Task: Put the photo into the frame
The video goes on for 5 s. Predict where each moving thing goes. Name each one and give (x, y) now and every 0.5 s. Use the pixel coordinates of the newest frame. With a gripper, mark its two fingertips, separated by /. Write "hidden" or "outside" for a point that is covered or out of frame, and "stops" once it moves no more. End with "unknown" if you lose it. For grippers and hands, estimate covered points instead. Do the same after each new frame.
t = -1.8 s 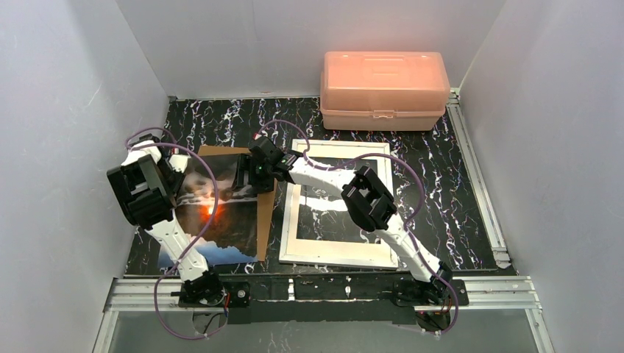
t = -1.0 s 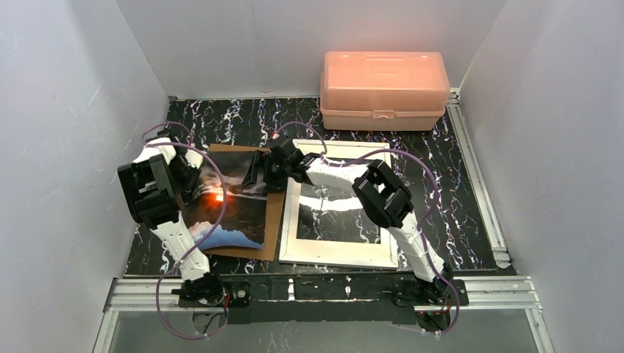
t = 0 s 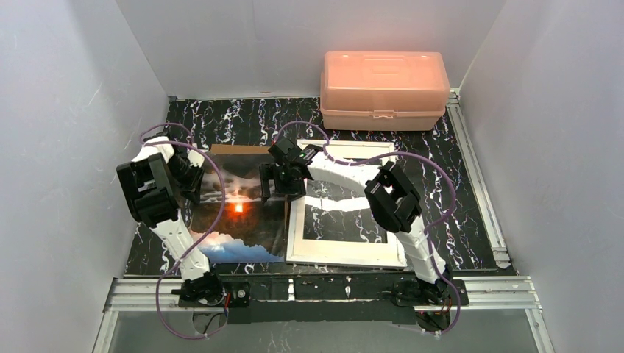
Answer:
sunset photo with white back: (241, 208) (243, 208) (245, 208) (244, 207) (243, 206) (241, 204) (239, 198) (238, 193) (236, 189) (231, 190) (237, 197)
brown backing board: (243, 201) (244, 201) (245, 201) (244, 201) (243, 200) (240, 198) (235, 195) (230, 194) (226, 193) stops
white picture frame: (346, 202) (353, 201) (359, 201) stops
robot's left gripper: (198, 202)/(200, 202) (198, 203)/(199, 203) (201, 203)/(203, 203) (202, 203)/(204, 204) (200, 203)/(201, 203) (198, 201)/(200, 201) (203, 198)/(205, 199) (206, 197)/(208, 198) (208, 197)/(210, 197) stops
robot's right gripper: (264, 200)/(289, 200) (273, 204)/(299, 202) (267, 198)/(291, 201) (268, 194)/(291, 201) (266, 191)/(288, 200) (264, 189)/(285, 199) (257, 184)/(278, 194) (255, 181)/(273, 192) (250, 175)/(262, 188) (245, 162)/(251, 174) (247, 168)/(255, 180)

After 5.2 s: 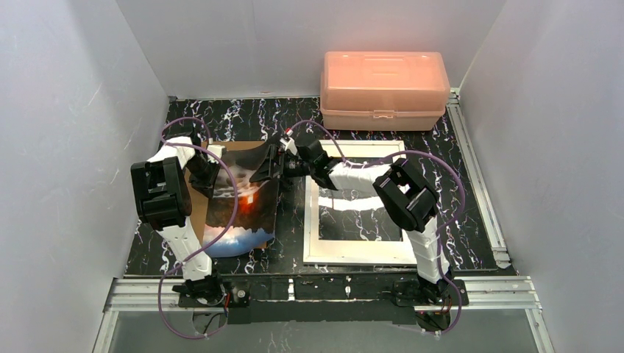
sunset photo with white back: (244, 199) (251, 198) (263, 151) (274, 115) (277, 114) (279, 114) (282, 131) (287, 159) (283, 170) (286, 167) (311, 173)
robot's left gripper: (211, 197)/(213, 197) (214, 197)/(216, 197) (186, 119)/(212, 127) (213, 151)/(234, 179) (221, 156)/(237, 188) (228, 153)/(229, 155) (225, 153)/(225, 153) (231, 158)/(231, 158) (230, 156)/(230, 156) (226, 146)/(231, 155) (177, 104)/(211, 118)
robot's right gripper: (251, 179)/(265, 188) (270, 186)/(271, 186) (268, 154)/(268, 154) (279, 103)/(279, 103) (281, 101)/(281, 101) (278, 101)/(278, 103) (280, 111)/(294, 120) (302, 162)/(311, 136) (292, 195)/(297, 165) (296, 164)/(296, 164) (295, 139)/(295, 139)

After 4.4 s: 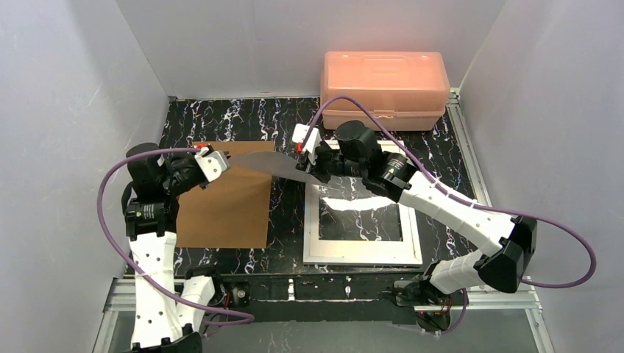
sunset photo with white back: (283, 166) (307, 172) (332, 179) (351, 188) (358, 191) (357, 190) (357, 189) (355, 188) (352, 187) (351, 188) (354, 193)
robot's left gripper: (229, 153)/(230, 154) (188, 108)/(220, 127) (168, 115)/(201, 120) (191, 136)/(218, 145) (198, 142)/(223, 152) stops
robot's right gripper: (296, 166)/(296, 166) (291, 146)/(291, 146) (359, 138)/(359, 138) (381, 160)/(381, 160) (389, 167)/(389, 167) (385, 171)/(385, 171) (382, 163)/(382, 163) (374, 168)/(374, 168) (369, 165)/(369, 165) (370, 170)/(370, 170) (375, 174)/(375, 174)

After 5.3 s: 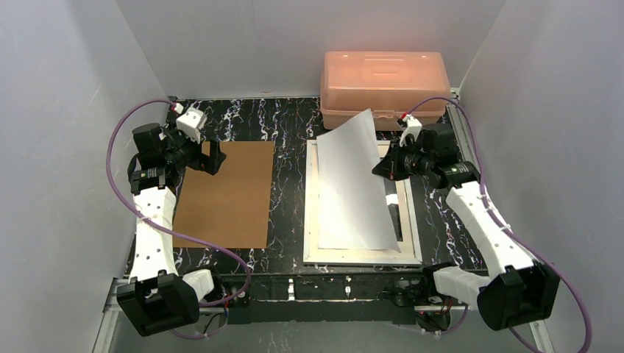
sunset photo with white back: (353, 188) (349, 186) (345, 183) (343, 174) (342, 168) (334, 171) (324, 176) (343, 197) (355, 202) stops
robot's right gripper: (373, 170)/(373, 170) (367, 172)/(367, 172) (361, 176)/(361, 176) (371, 174)/(371, 174) (358, 160)/(358, 160) (359, 160)/(359, 160) (355, 155)/(355, 155) (375, 178)/(375, 178) (386, 180)/(386, 180) stops

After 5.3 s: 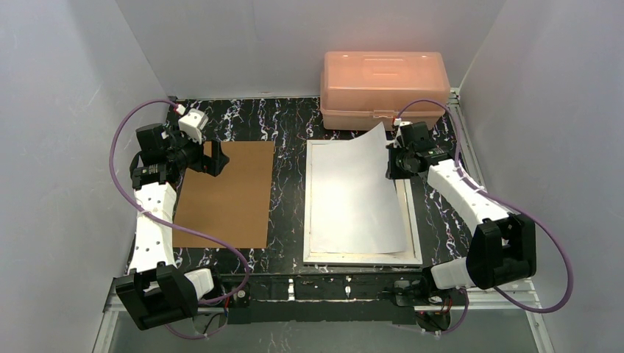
robot's left gripper: (205, 149)/(228, 157) (205, 149)/(228, 157) (206, 149)/(229, 158) (207, 150)/(230, 158) (210, 158)/(232, 165) (175, 166)/(194, 168) (172, 193)/(182, 191) (173, 193)/(174, 193) (181, 189)/(181, 189) (182, 189)/(182, 189) (187, 185)/(187, 185)
robot's right gripper: (388, 175)/(388, 175) (388, 174)/(388, 174) (391, 175)/(394, 175) (387, 177)/(405, 176) (388, 173)/(407, 173) (288, 176)/(310, 169) (265, 190)/(290, 184) (259, 186)/(283, 186) (249, 182)/(273, 185) (249, 178)/(271, 185) (253, 175)/(274, 183)

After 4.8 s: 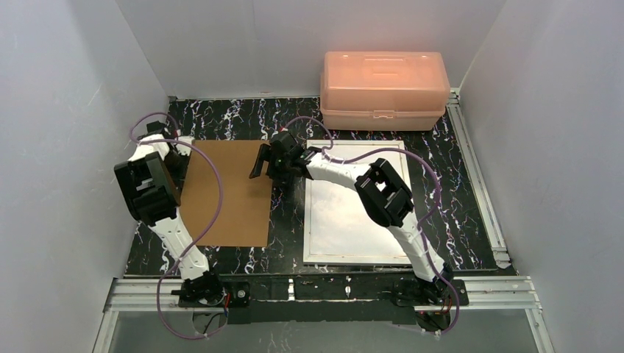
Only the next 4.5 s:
brown backing board: (226, 192) (236, 192) (242, 194) (250, 192) (266, 194) (277, 197) stops
robot's left gripper: (184, 187)/(184, 187) (194, 184)/(194, 184) (204, 183)/(204, 183) (208, 184)/(208, 184) (224, 188)/(224, 188) (240, 193)/(240, 193) (242, 194)/(242, 194) (222, 180)/(224, 180) (225, 196)/(227, 197) (228, 197)/(229, 197)
robot's right gripper: (251, 176)/(272, 184) (259, 178)/(281, 186) (268, 183)/(290, 192) (271, 173)/(292, 183) (290, 171)/(311, 183) (296, 172)/(316, 184) (307, 175)/(327, 183) (313, 186)/(330, 192) (314, 189)/(328, 195) (314, 191)/(326, 196)

